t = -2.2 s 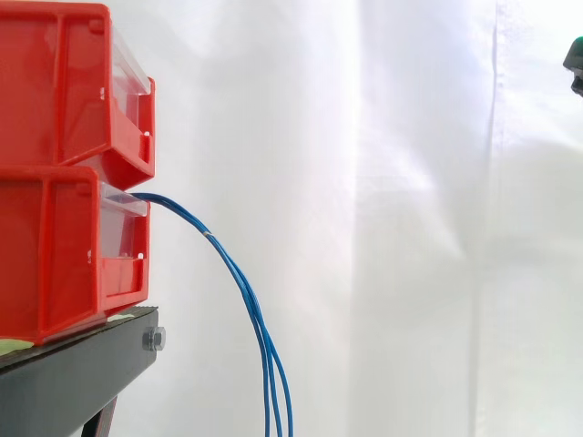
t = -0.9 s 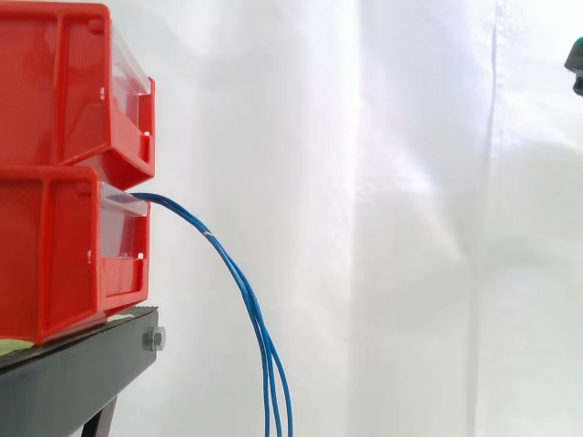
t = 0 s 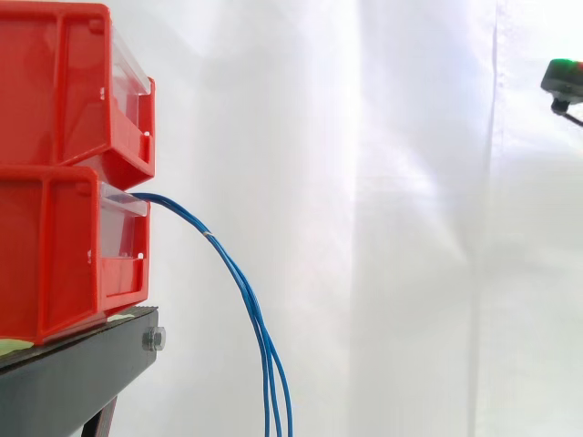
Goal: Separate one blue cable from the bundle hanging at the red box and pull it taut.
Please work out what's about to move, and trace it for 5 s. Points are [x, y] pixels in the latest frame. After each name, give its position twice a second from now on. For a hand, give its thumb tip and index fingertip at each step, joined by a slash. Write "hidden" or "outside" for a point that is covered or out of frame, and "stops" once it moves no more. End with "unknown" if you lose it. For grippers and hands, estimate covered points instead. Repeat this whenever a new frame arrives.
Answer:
five-fingered robot hand: outside [551, 105]/[483, 206] [494, 136]/[423, 238] [435, 154]/[364, 255] [378, 210]/[305, 314] [343, 248]/[266, 352] [324, 260]/[241, 359] [316, 216]/[220, 306] [314, 196]/[211, 286] [307, 215]/[202, 306] [292, 231]/[187, 323]

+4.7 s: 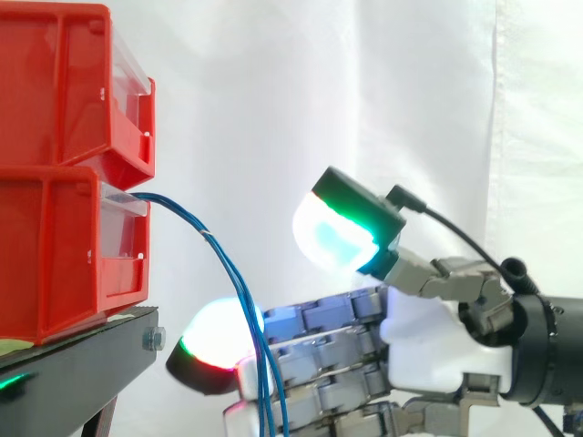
blue cable: [244, 286] [246, 286] [248, 286] [254, 284] [264, 278] [273, 273] [291, 260] [312, 240] stops
blue cable: [242, 289] [244, 289] [247, 289] [252, 286] [262, 281] [271, 275] [288, 261] [311, 242] [310, 242] [311, 241] [312, 238]
blue cable: [240, 292] [241, 292] [244, 292] [250, 290] [260, 284] [270, 278] [286, 264] [308, 245] [308, 244] stops
small yellow rubber band: [205, 233] [207, 234] [208, 233] [210, 231] [216, 228] [222, 226] [229, 215] [247, 201] [248, 201] stops
five-fingered robot hand: [302, 226]/[197, 317] [285, 235]/[180, 328] [276, 237]/[173, 331] [279, 223]/[182, 316] [281, 202]/[194, 290] [283, 180]/[207, 265] [282, 157]/[221, 241] [274, 169]/[252, 221] [277, 183]/[254, 220] [273, 186]/[256, 220] [282, 190]/[260, 218]

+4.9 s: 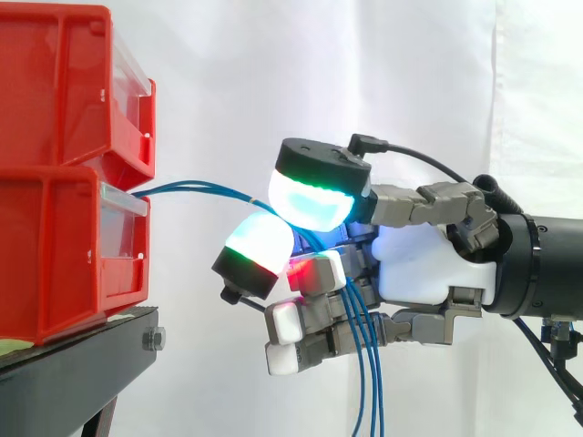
blue cable: [313, 238] [316, 230] [317, 230] [319, 228] [321, 224] [324, 224] stops
blue cable: [312, 239] [314, 232] [315, 232] [318, 228] [321, 223] stops
blue cable: [309, 241] [312, 234] [313, 234] [315, 230] [318, 224] [319, 222] [320, 228] [320, 232] stops
small yellow rubber band: [251, 200] [254, 197] [257, 197] [263, 197] [270, 195] [273, 195] [280, 202] [284, 206] stops
five-fingered robot hand: [278, 198]/[259, 218] [299, 157]/[263, 214] [280, 175]/[266, 215] [277, 178]/[272, 212] [279, 178]/[277, 209] [281, 178]/[281, 208] [291, 189]/[282, 208] [303, 180]/[282, 208] [290, 157]/[283, 208] [287, 181]/[288, 210] [292, 184]/[288, 211]

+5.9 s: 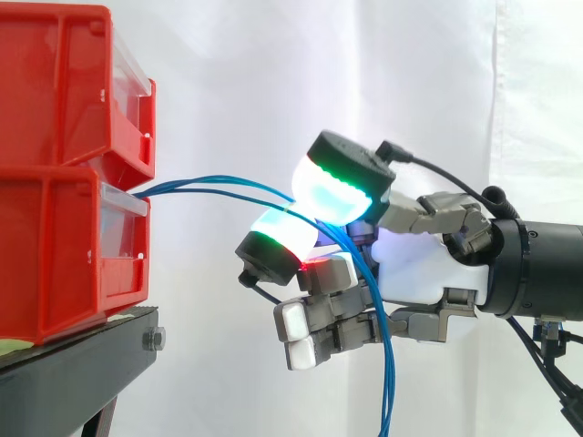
five-fingered robot hand: [300, 188]/[289, 211] [282, 180]/[290, 212] [283, 180]/[291, 213] [300, 178]/[291, 212] [296, 176]/[291, 212] [292, 174]/[292, 212] [288, 172]/[292, 212] [290, 180]/[290, 214] [294, 176]/[289, 213] [293, 167]/[289, 213] [292, 171]/[288, 214]

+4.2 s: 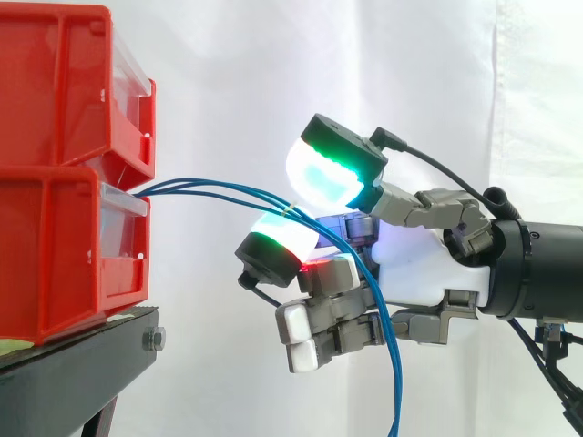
five-fingered robot hand: [294, 168]/[290, 212] [292, 167]/[289, 214] [292, 174]/[287, 214] [291, 181]/[286, 213] [290, 185]/[284, 213] [279, 180]/[284, 214] [289, 157]/[286, 215] [286, 161]/[286, 214] [279, 173]/[287, 214] [271, 184]/[287, 213] [284, 145]/[287, 212]

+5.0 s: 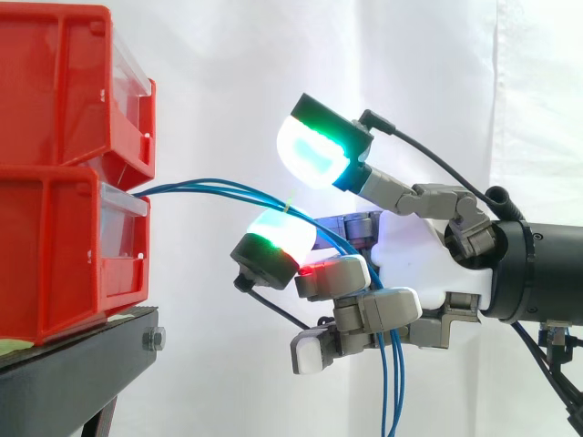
blue cable: [322, 232] [302, 249] [302, 246] [306, 231] [311, 221] [304, 235] [304, 244] [311, 244] [324, 230] [338, 215] [349, 204]
blue cable: [325, 230] [300, 251] [288, 257] [274, 263] [268, 266] [268, 267] stops
blue cable: [324, 231] [298, 252] [285, 259] [258, 273] [251, 279] [252, 281] stops
small yellow rubber band: [288, 205] [277, 222] [262, 230] [248, 247] [247, 257] stops
five-fingered robot hand: [284, 145]/[287, 212] [281, 164]/[270, 237] [281, 207]/[262, 226] [291, 204]/[266, 211] [292, 153]/[277, 205] [289, 159]/[272, 220] [289, 170]/[268, 228] [293, 166]/[274, 229] [301, 146]/[283, 211] [308, 126]/[292, 193] [314, 110]/[299, 179]

